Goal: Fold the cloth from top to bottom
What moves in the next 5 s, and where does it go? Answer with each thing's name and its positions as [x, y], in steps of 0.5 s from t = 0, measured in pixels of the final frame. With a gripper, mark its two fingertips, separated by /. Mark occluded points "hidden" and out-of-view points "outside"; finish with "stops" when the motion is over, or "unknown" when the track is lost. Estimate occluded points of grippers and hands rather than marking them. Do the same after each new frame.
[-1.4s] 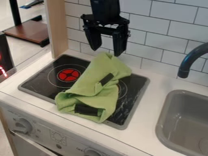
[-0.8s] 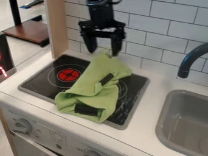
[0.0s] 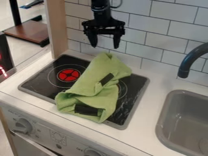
green cloth: [95, 88] [95, 88] [95, 89] [95, 89] [97, 85] [99, 84] [94, 93] [90, 96] [89, 97] [90, 97] [91, 96]
black robot gripper: [94, 47]/[116, 49] [104, 58]/[123, 62] [105, 64]/[120, 68] [111, 65]/[118, 67] [118, 52]/[123, 54] [115, 44]/[119, 45] [99, 65]/[102, 66] [74, 87]/[77, 86] [61, 102]/[65, 100] [65, 98]/[73, 95] [68, 94]/[81, 89]

